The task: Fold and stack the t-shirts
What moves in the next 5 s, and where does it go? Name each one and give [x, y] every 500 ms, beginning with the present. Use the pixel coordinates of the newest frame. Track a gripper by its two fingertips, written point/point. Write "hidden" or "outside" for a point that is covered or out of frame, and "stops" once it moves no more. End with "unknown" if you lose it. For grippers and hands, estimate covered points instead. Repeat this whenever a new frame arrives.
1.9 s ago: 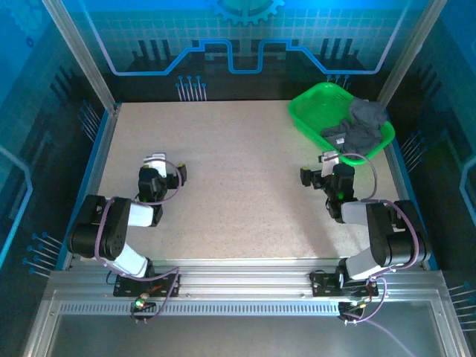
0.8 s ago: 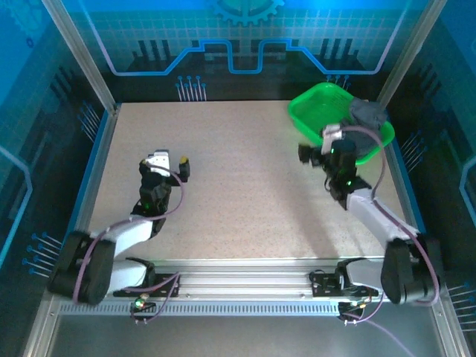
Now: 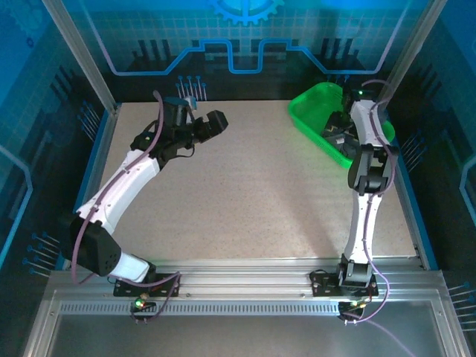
grey t-shirt: [358, 130] [357, 131] [344, 119] [332, 108] [287, 112] [238, 100] [249, 128] [246, 198] stops
robot's left gripper: [203, 133]/[223, 122] [205, 134]/[219, 126] [205, 137]/[217, 130] [199, 137]/[213, 130] [190, 141]/[203, 132] [180, 147]/[193, 138] [171, 159]/[185, 148] [186, 188]/[199, 175] [198, 201]/[212, 191] [200, 178]/[217, 171] [206, 176]/[206, 176]
robot's right gripper: [332, 131]/[352, 138] [340, 143]/[340, 144] [365, 69]/[366, 70] [352, 46]/[353, 47] [309, 5]/[310, 6] [260, 7]/[261, 7] [223, 110]/[234, 114] [270, 134]/[287, 140] [267, 163]/[281, 165] [269, 156]/[283, 158] [273, 156]/[287, 158]

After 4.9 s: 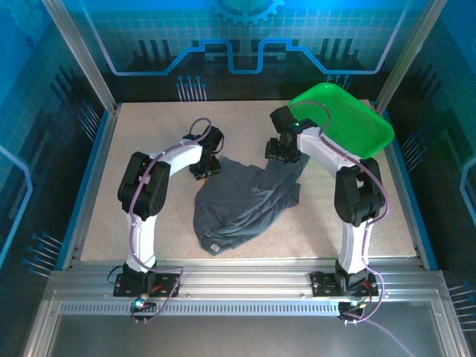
grey t-shirt: [246, 198] [246, 198] [246, 198] [246, 198] [242, 195] [237, 188] [229, 177] stops
green plastic basket: [341, 123] [341, 123] [341, 123] [341, 123] [341, 123] [341, 123] [341, 123] [346, 124] [352, 124] [358, 125] [359, 125]
robot's left gripper: [203, 177]/[212, 174] [190, 170]/[190, 170] [209, 165]/[226, 163] [216, 169]/[226, 170] [216, 170]/[216, 170] [172, 131]/[172, 130] [139, 127]/[139, 127] [142, 144]/[142, 144] [152, 150]/[152, 150] stops
robot's right gripper: [271, 156]/[285, 158] [274, 154]/[288, 157] [272, 153]/[287, 156] [274, 157]/[290, 160] [276, 156]/[290, 159] [274, 145]/[287, 149] [277, 137]/[288, 143] [272, 129]/[282, 134] [269, 127]/[282, 131] [288, 124]/[300, 129] [266, 119]/[281, 122]

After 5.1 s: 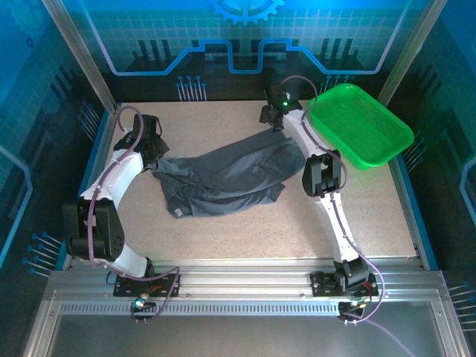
grey t-shirt: [230, 176] [230, 174] [229, 170] [228, 156] [228, 133] [236, 151] [226, 119] [225, 100] [230, 122] [232, 134] [232, 135]
robot's left gripper: [155, 152]/[155, 152] [156, 152]/[157, 152] [158, 153]/[158, 152] [152, 110]/[152, 110] [111, 68]/[111, 67] [132, 59]/[133, 59] [147, 77]/[148, 77] [95, 24]/[95, 23] [159, 191]/[161, 181] [177, 169]/[179, 166] [184, 178]/[185, 176]
robot's right gripper: [266, 119]/[281, 122] [268, 132]/[274, 134] [274, 138]/[274, 138] [292, 79]/[293, 79] [330, 60]/[330, 60] [311, 70]/[311, 70] [279, 60]/[279, 60] [342, 21]/[342, 21] [314, 163]/[323, 169] [291, 151]/[298, 154] [288, 160]/[295, 162]

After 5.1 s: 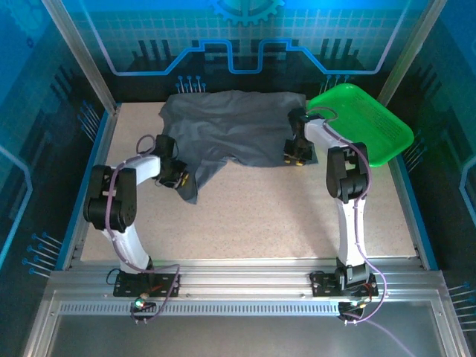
grey t-shirt: [232, 135] [231, 154] [231, 155] [231, 155] [231, 155] [231, 155] [231, 150] [227, 121] [224, 117] [222, 141] [217, 83]
robot's left gripper: [184, 181]/[185, 179] [180, 214]/[181, 212] [178, 205]/[181, 198] [168, 205]/[178, 192] [160, 209]/[170, 196] [165, 205]/[169, 200] [169, 185]/[169, 185] [136, 105]/[136, 105] [73, 45]/[73, 44] [121, 64]/[121, 64] [88, 22]/[88, 22]
robot's right gripper: [288, 162]/[296, 164] [299, 187]/[306, 188] [303, 187]/[312, 189] [308, 179]/[323, 183] [310, 185]/[326, 190] [312, 185]/[325, 189] [313, 167]/[313, 167] [322, 84]/[322, 84] [369, 45]/[369, 45] [313, 47]/[313, 47] [340, 29]/[340, 29]

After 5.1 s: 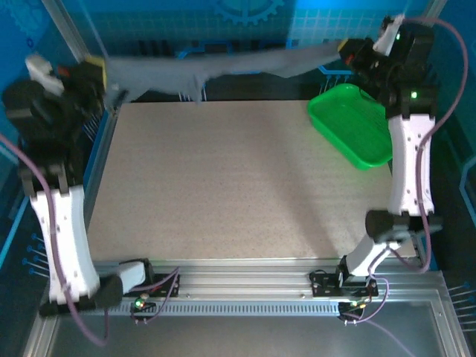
grey t-shirt: [216, 71] [226, 158] [226, 161] [226, 161] [226, 161] [226, 161] [225, 163] [225, 165] [227, 168] [229, 167] [231, 157]
robot's left gripper: [100, 60]/[100, 60] [157, 200]/[160, 186] [167, 196]/[170, 186] [169, 201]/[174, 191] [189, 254]/[198, 244] [197, 248]/[197, 248] [183, 245]/[183, 244] [174, 248]/[175, 248] [166, 254]/[167, 254] [177, 209]/[177, 209] [172, 170]/[172, 170]
robot's right gripper: [341, 47]/[341, 47] [314, 168]/[325, 175] [288, 167]/[297, 170] [298, 170]/[308, 174] [307, 191]/[318, 197] [308, 188]/[319, 194] [312, 194]/[321, 200] [319, 196]/[319, 196] [325, 212]/[325, 212] [322, 193]/[323, 193] [318, 170]/[318, 170]

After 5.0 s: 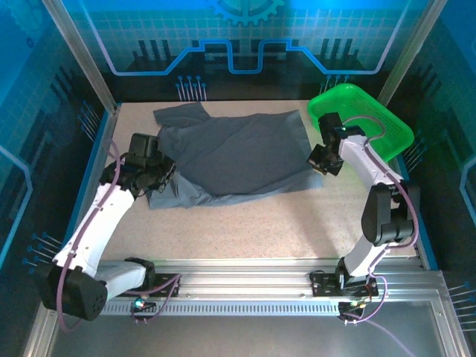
grey t-shirt: [231, 157] [231, 155] [231, 154] [231, 154] [231, 155] [231, 156] [231, 157] [232, 169] [231, 179] stops
robot's left gripper: [172, 170]/[172, 170] [160, 160]/[161, 159] [163, 152]/[163, 152] [163, 153]/[163, 153] [160, 152]/[166, 143] [163, 183]/[166, 178] [166, 194]/[167, 192] [156, 217]/[158, 215] [159, 206]/[164, 195] [182, 216]/[186, 204] [187, 210]/[187, 209]
robot's right gripper: [318, 170]/[318, 170] [315, 162]/[315, 162] [314, 160]/[315, 160] [313, 159]/[313, 159] [306, 153]/[314, 157] [310, 168]/[317, 171] [302, 177]/[309, 179] [311, 208]/[319, 210] [286, 191]/[300, 195] [261, 180]/[274, 183] [261, 179]/[274, 182]

